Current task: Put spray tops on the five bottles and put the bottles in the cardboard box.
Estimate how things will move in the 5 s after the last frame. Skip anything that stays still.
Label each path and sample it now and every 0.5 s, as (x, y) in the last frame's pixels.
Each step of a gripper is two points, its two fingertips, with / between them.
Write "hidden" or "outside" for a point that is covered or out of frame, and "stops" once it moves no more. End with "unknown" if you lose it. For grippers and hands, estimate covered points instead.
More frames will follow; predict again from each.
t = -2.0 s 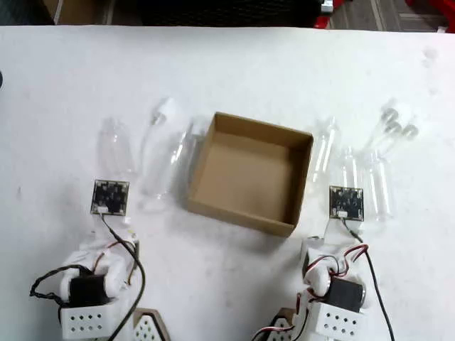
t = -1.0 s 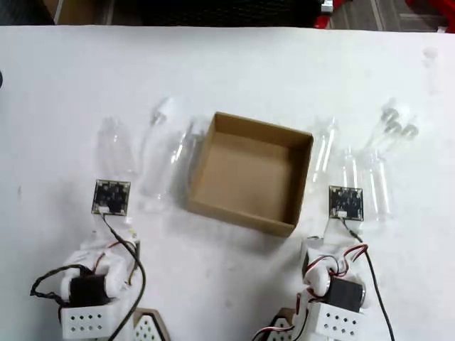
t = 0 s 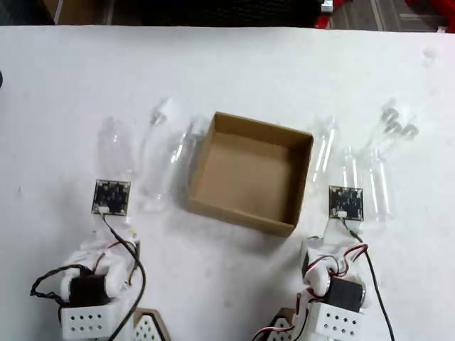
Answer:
cardboard box: (250, 173) (240, 167) stops
clear plastic bottle: (117, 153) (117, 153) (117, 153) (117, 153) (117, 153) (117, 153) (117, 153) (117, 153) (112, 153) (115, 147) (118, 140)
clear plastic bottle: (176, 162) (169, 158) stops
left gripper: (116, 229)/(124, 230) (112, 216)/(120, 217) (102, 210)/(110, 210) (75, 189)/(83, 189) (65, 163)/(71, 164) (80, 122)/(96, 120) (96, 80)/(120, 77) (97, 107)/(125, 103) (96, 113)/(126, 108) (103, 102)/(127, 98) (111, 91)/(127, 89)
right gripper: (313, 238)/(320, 238) (287, 210)/(294, 209) (288, 207)/(294, 207) (287, 209)/(294, 208) (287, 214)/(294, 213) stops

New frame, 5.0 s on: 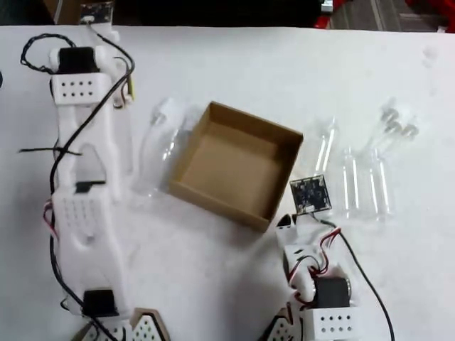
cardboard box: (237, 166) (237, 166) (237, 166) (237, 166) (235, 167) (225, 177) (215, 185) stops
clear plastic bottle: (118, 140) (147, 148) (175, 150) (191, 155) (191, 171) (183, 188) (176, 201) (174, 205) stops
clear plastic bottle: (168, 155) (168, 155) hidden (168, 155) (167, 155) (157, 155) (147, 158) stops
left gripper: (111, 91)/(127, 89) (150, 91)/(170, 90) (185, 97)/(203, 99) (202, 111)/(216, 114) (205, 134)/(217, 138) (196, 153)/(208, 160) (189, 167)/(208, 177) (170, 159)/(203, 172) (131, 129)/(166, 135) (108, 106)/(144, 102) (120, 113)/(153, 114)

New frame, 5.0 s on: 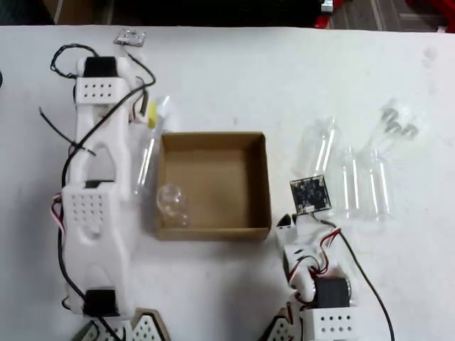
clear plastic bottle: (145, 158) (146, 158) (144, 158) (139, 152) (133, 138) (134, 129) (142, 129) (161, 139) (173, 143) (177, 142) (200, 152)
left gripper: (120, 113)/(153, 114) (129, 118)/(160, 120) (139, 121)/(162, 124) (142, 114)/(156, 116) (139, 91)/(155, 91) (136, 81)/(155, 82) (142, 83)/(161, 86) (159, 99)/(177, 103) (170, 106)/(187, 110) (173, 107)/(189, 110) (170, 109)/(189, 113)

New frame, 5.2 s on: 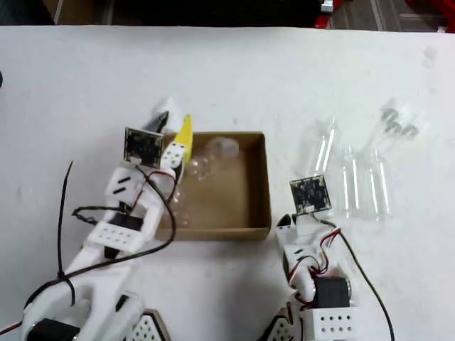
clear plastic bottle: (211, 156) (223, 178) (221, 178) (221, 178) (221, 179) (221, 180) (221, 180) (214, 166) (204, 148) (185, 139) (170, 136)
left gripper: (168, 111)/(189, 114) (148, 103)/(168, 105) (117, 91)/(138, 91) (70, 169)/(100, 164) (63, 188)/(95, 182) (66, 191)/(98, 186) (67, 191)/(99, 186) (76, 169)/(108, 164) (87, 141)/(119, 136) (100, 130)/(131, 128) (109, 127)/(141, 127)
right gripper: (287, 214)/(294, 213) (295, 219)/(302, 218) (308, 229)/(315, 227) (291, 229)/(300, 220) (270, 215)/(279, 199) (252, 202)/(260, 180) (248, 199)/(254, 181) (245, 184)/(250, 169) (241, 167)/(247, 154) (224, 158)/(230, 145) (210, 156)/(215, 141)

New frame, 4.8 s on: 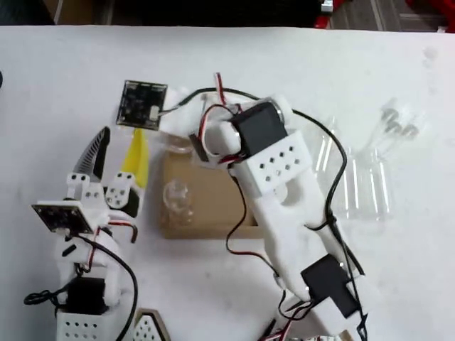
clear plastic bottle: (172, 135) (166, 137) (188, 155) (208, 162) (208, 162) (205, 162) (204, 162) (203, 162) (202, 160) (199, 151) (200, 137)
left gripper: (107, 126)/(139, 126) (110, 129)/(143, 129) (121, 129)/(152, 129) (98, 126)/(130, 124) (32, 166)/(53, 148) stops
right gripper: (212, 154)/(218, 140) (207, 158)/(212, 143) (217, 162)/(226, 138) (232, 143)/(245, 124) (191, 153)/(202, 134) (174, 165)/(182, 143) (174, 165)/(181, 145) (174, 164)/(180, 148) (174, 159)/(179, 147) (170, 141)/(178, 130) (168, 103)/(181, 93)

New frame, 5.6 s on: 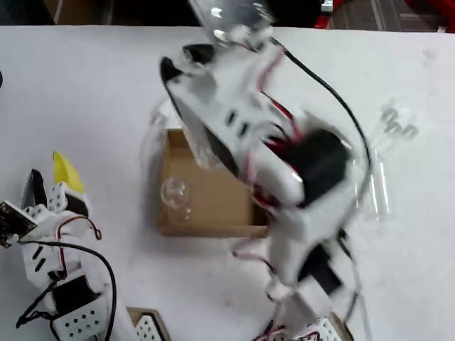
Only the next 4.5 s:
clear plastic bottle: (201, 121) (212, 134) (202, 132) (189, 143) (185, 143) (185, 144) (184, 145) stops
right gripper: (165, 58)/(184, 48) (189, 77)/(208, 70) (182, 92)/(197, 85) (168, 110)/(181, 104) (165, 112)/(178, 106) (165, 113)/(178, 106) (166, 112)/(186, 102) (173, 102)/(213, 86) (221, 104)/(262, 93) (269, 136)/(307, 126)

